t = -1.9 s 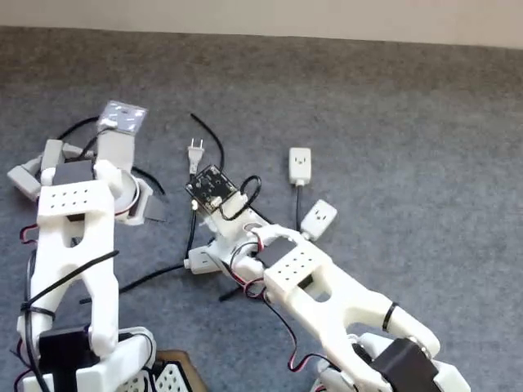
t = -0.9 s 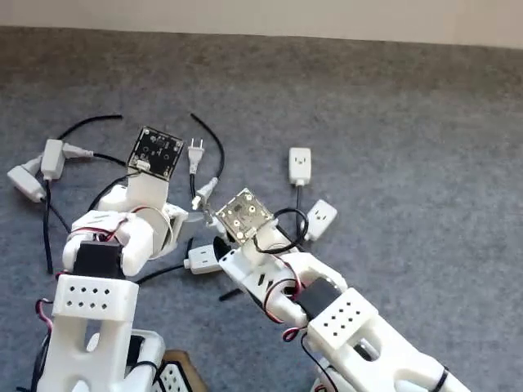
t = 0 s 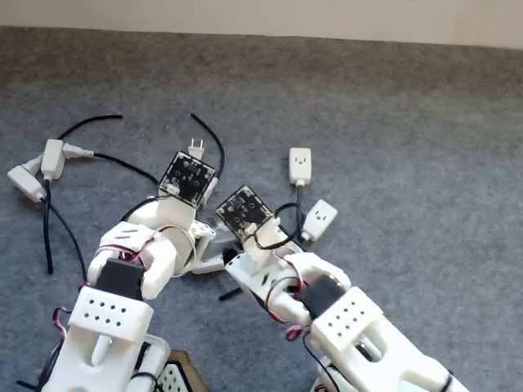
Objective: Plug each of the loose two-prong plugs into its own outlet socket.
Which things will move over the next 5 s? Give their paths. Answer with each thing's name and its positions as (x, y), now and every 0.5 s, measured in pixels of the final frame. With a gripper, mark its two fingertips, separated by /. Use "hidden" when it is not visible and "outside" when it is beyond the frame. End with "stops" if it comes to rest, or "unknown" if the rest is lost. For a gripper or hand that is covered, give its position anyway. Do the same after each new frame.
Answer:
white two-prong plug with black cord: (222, 235) (226, 243) (227, 242) (225, 236) (226, 244) (222, 248) (222, 248) (222, 247) (219, 247) (214, 248) (211, 248)
left gripper: (234, 238)/(221, 225) (229, 229)/(220, 221) (209, 218)/(203, 213) (153, 187)/(149, 180) (89, 160)/(86, 151) (48, 168)/(45, 160) (41, 169)/(38, 161) (44, 170)/(41, 161) (48, 170)/(45, 161) (52, 169)/(48, 161) (54, 173)/(51, 165)
right gripper: (224, 249)/(233, 237) (226, 253)/(236, 241) (226, 250)/(237, 239) (224, 244)/(235, 234) (222, 249)/(233, 241) (218, 251)/(230, 244) (218, 252)/(231, 245) (218, 251)/(231, 243) (215, 251)/(228, 244) (209, 253)/(223, 245) (206, 252)/(219, 245)

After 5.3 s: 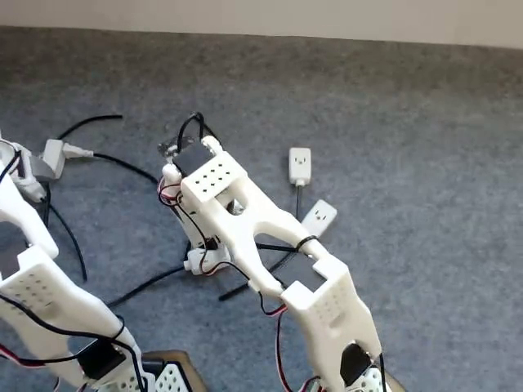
white outlet socket with black cord: (208, 261) (208, 259) (208, 259) (208, 259) hidden hidden hidden (2, 226) stops
left gripper: (56, 177)/(52, 169) (110, 204)/(110, 187) (180, 247)/(188, 225) (203, 274)/(206, 247) outside outside outside outside (123, 143)/(120, 131) (222, 162)/(219, 153) (224, 155)/(220, 147)
right gripper: (204, 252)/(218, 244) (227, 223)/(251, 211) (312, 245)/(342, 238) (315, 270)/(345, 261) (314, 270)/(344, 262) (313, 270)/(343, 262) (316, 269)/(346, 261) (321, 267)/(351, 259) (363, 251)/(393, 250) (376, 278)/(406, 282) (364, 271)/(395, 273)

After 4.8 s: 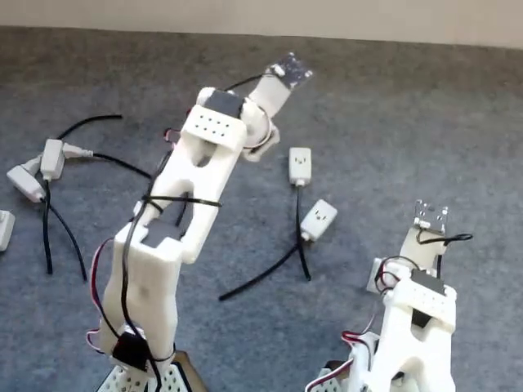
white outlet socket with black cord: (318, 220) (318, 220) (318, 220) hidden hidden (319, 181) hidden (200, 296) (201, 289) stops
white outlet socket with black cord: (300, 167) (300, 167) (300, 167) (300, 167) (284, 164) stops
left gripper: (253, 160)/(249, 153) (181, 147)/(176, 137) (114, 155)/(110, 147) (95, 159)/(92, 151) (91, 162)/(87, 153) (81, 164)/(79, 155) (79, 164)/(77, 155) (80, 170)/(77, 160) (68, 177)/(66, 167) (135, 257)/(141, 238) (174, 306)/(185, 282)
right gripper: (375, 288)/(404, 292) (347, 245)/(380, 243) (301, 229)/(337, 219) (304, 229)/(333, 225) (293, 227)/(314, 224) (306, 200)/(328, 197) (249, 254)/(267, 239) (202, 301)/(214, 278) (217, 292)/(233, 260) (325, 249)/(395, 220) (323, 284)/(387, 256)

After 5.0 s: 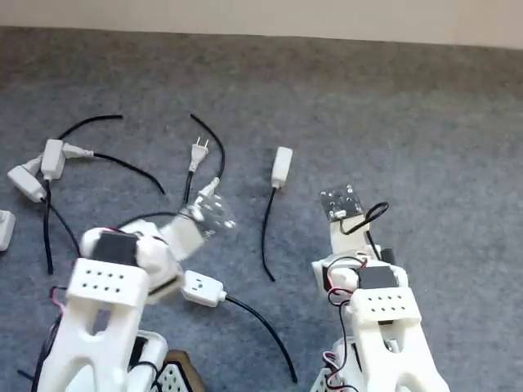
white outlet socket with black cord: (201, 289) (203, 279) (203, 277) (200, 280) (198, 282) (199, 279) (197, 279) (182, 294) (168, 308) stops
left gripper: (174, 306)/(185, 282) (184, 297)/(193, 272) (187, 297)/(195, 270) (186, 301)/(194, 274) (180, 299)/(189, 275) (176, 293)/(185, 270) (173, 293)/(182, 270) (160, 305)/(171, 280) (148, 296)/(157, 274) (150, 320)/(155, 287) (161, 330)/(165, 292)

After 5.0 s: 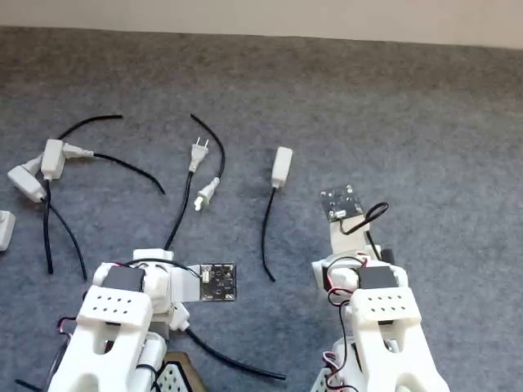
white outlet socket with black cord: (168, 308) (181, 297) (201, 282) stops
white two-prong plug with black cord: (198, 155) (198, 155) (198, 155) (198, 155) (198, 155) (198, 155) (198, 155) hidden hidden hidden (287, 227)
left gripper: (161, 330)/(165, 292) (169, 311)/(171, 284) (188, 296)/(190, 270) (167, 279)/(169, 250) (162, 250)/(163, 222) (182, 204)/(178, 180) (195, 174)/(187, 157) (225, 193)/(217, 181) (281, 245)/(274, 233) (258, 225)/(252, 213) (209, 211)/(204, 200)
right gripper: (323, 284)/(387, 256) (323, 284)/(387, 256) (323, 284)/(387, 256) (323, 284)/(387, 256) (323, 284)/(387, 256) (323, 284)/(387, 256) (323, 284)/(387, 256) (330, 283)/(393, 257) (356, 275)/(419, 264) (378, 272)/(452, 275) (355, 256)/(424, 260)

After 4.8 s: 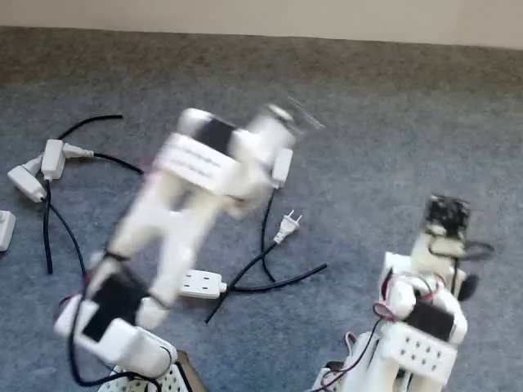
white two-prong plug with black cord: (287, 227) (287, 227) (287, 227) (294, 222) (302, 216) (309, 211) (310, 214) (316, 217) (308, 218) (254, 229) (230, 245)
left gripper: (244, 213)/(239, 201) (158, 207)/(152, 198) (132, 205)/(127, 196) (132, 205)/(127, 196) (132, 205)/(127, 196) (132, 205)/(127, 196) (132, 205)/(127, 196) (132, 205)/(127, 196) (130, 206)/(125, 197) (134, 193)/(131, 184) (174, 207)/(169, 201)
right gripper: (391, 269)/(472, 282) (302, 237)/(351, 227) (266, 238)/(299, 225) (278, 232)/(305, 222) (290, 226)/(311, 218) (302, 220)/(317, 214) (304, 224)/(318, 217) (309, 227)/(323, 220) (302, 230)/(315, 223) (251, 240)/(262, 229) (227, 256)/(238, 245)

